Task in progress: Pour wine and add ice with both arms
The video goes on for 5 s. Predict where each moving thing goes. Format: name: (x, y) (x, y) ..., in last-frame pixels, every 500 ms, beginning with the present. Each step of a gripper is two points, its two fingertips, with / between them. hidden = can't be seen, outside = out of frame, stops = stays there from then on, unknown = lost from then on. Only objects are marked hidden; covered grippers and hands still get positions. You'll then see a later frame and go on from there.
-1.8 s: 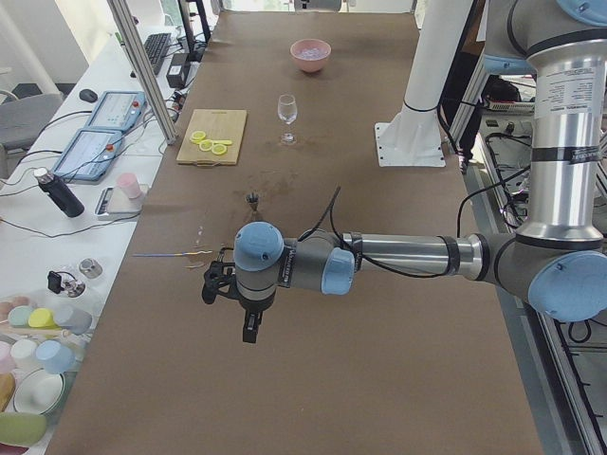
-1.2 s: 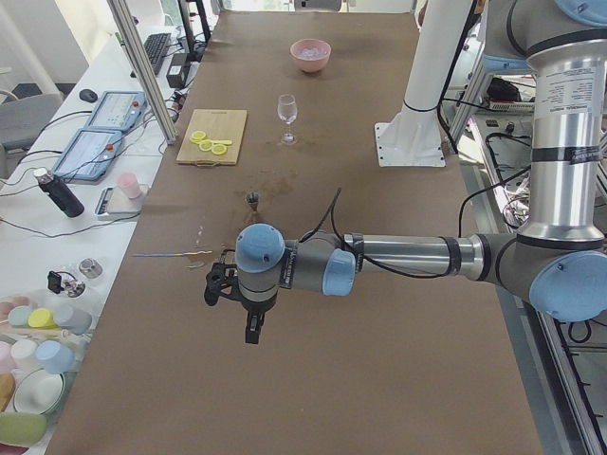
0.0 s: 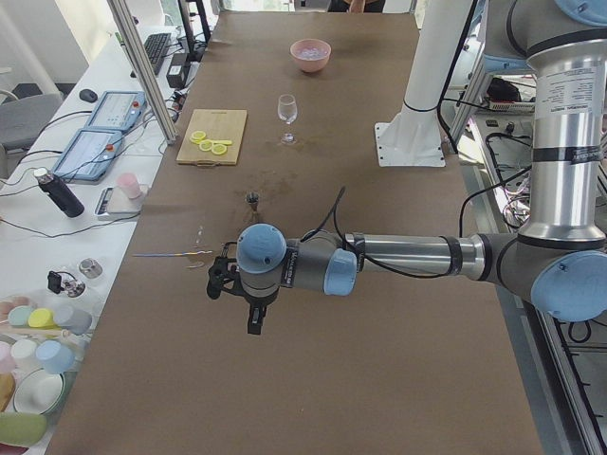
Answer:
robot's left gripper: (257, 325)/(264, 290) (251, 330)/(260, 296) (247, 331)/(257, 297) (246, 329)/(256, 295) (231, 296)/(243, 266) (234, 231)/(243, 205) (241, 205)/(249, 183) (256, 194)/(260, 173) (266, 207)/(268, 186) (272, 204)/(273, 184) (268, 205)/(268, 185)

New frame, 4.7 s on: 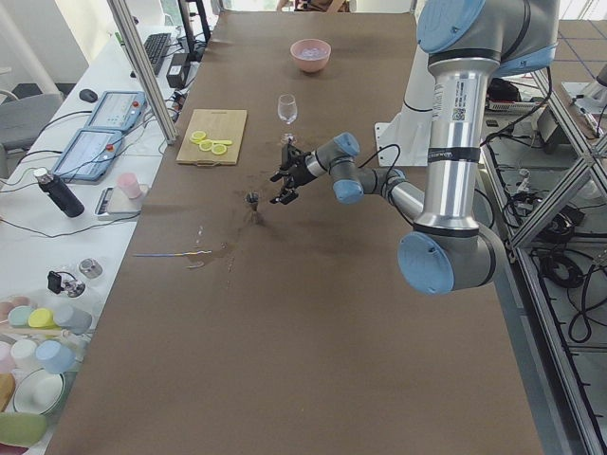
robot's left gripper: (271, 202)/(272, 182) (266, 208)/(266, 189) (262, 213)/(263, 194) (261, 216)/(261, 197) (258, 215)/(259, 197) (257, 219)/(258, 200) (256, 219)/(256, 201) stops

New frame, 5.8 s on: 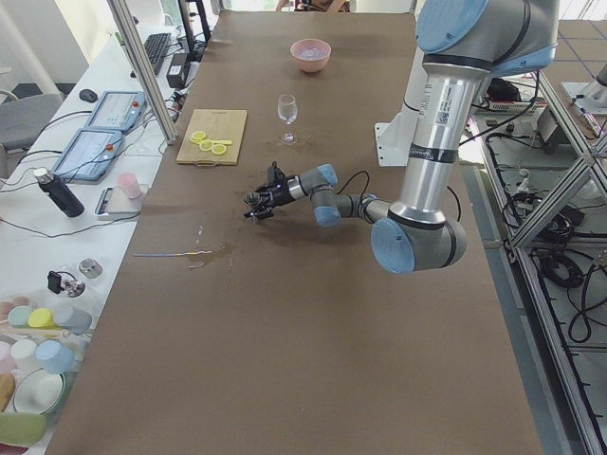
steel jigger: (254, 208) (254, 208) (254, 208) (254, 208) (254, 205) (255, 184) (256, 163) (259, 143) (263, 124) (274, 119) (285, 114)
robot's left gripper: (245, 216)/(245, 202) (245, 217)/(245, 203) (246, 217)/(247, 204) (247, 217)/(248, 204) (246, 216)/(247, 205) (245, 202)/(245, 198) (246, 175)/(247, 171) (250, 147)/(252, 144) (253, 129)/(255, 126) (256, 118)/(259, 116) (272, 117)/(275, 115)

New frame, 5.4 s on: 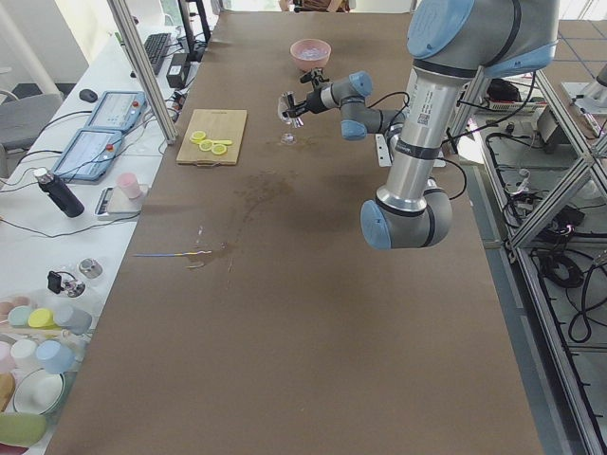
steel jigger: (293, 110) (300, 106) (306, 102) (304, 102) (302, 101) (300, 100) (299, 99) stops
robot's left gripper: (284, 115)/(286, 113) (294, 107)/(296, 105) (298, 110)/(301, 108) (296, 111)/(299, 109) (294, 110)/(297, 109) (295, 110)/(298, 108) (296, 110)/(299, 109) (293, 109)/(296, 107) (292, 112)/(295, 111) (293, 109)/(296, 108) (294, 103)/(297, 102)

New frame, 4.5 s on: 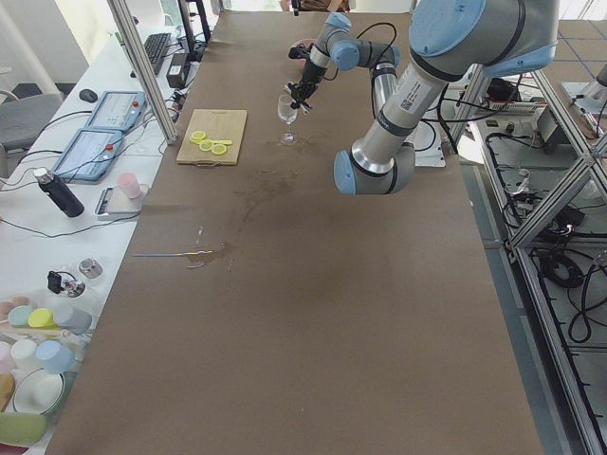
steel jigger: (298, 100) (299, 95) (300, 90) (300, 86) (299, 85) (297, 83) (290, 82) (281, 84) (271, 102) (261, 121) (258, 138)
robot's left gripper: (293, 108)/(296, 108) (294, 103)/(297, 102) (296, 100)/(299, 100) (295, 97)/(298, 98) (293, 97)/(296, 98) (293, 95)/(296, 96) (289, 90)/(292, 91) (275, 95)/(278, 94) (261, 113)/(264, 111) (252, 132)/(255, 128) (248, 155)/(251, 151)

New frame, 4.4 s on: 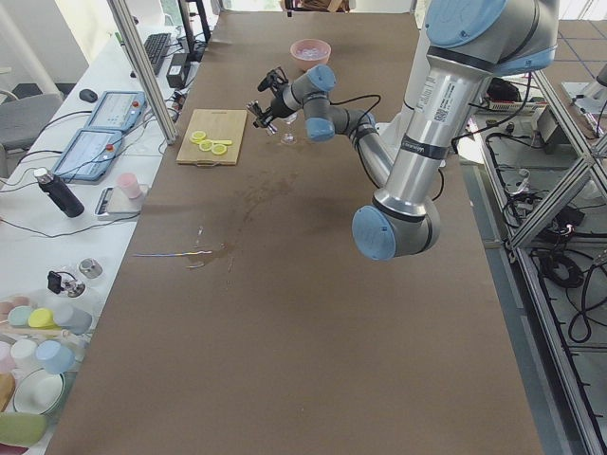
steel jigger: (262, 118) (258, 135) (255, 153) (255, 163) (257, 168) (260, 172) (259, 174) (258, 177) (258, 180) (258, 184) (260, 186)
robot's left gripper: (254, 127)/(257, 124) (249, 153)/(251, 149) (243, 163)/(245, 159) (251, 168)/(253, 164) (253, 174)/(254, 170) (252, 176)/(253, 173) (252, 182)/(253, 178) (251, 184)/(251, 180) (249, 186)/(249, 182) (249, 189)/(249, 185) (252, 192)/(252, 188)

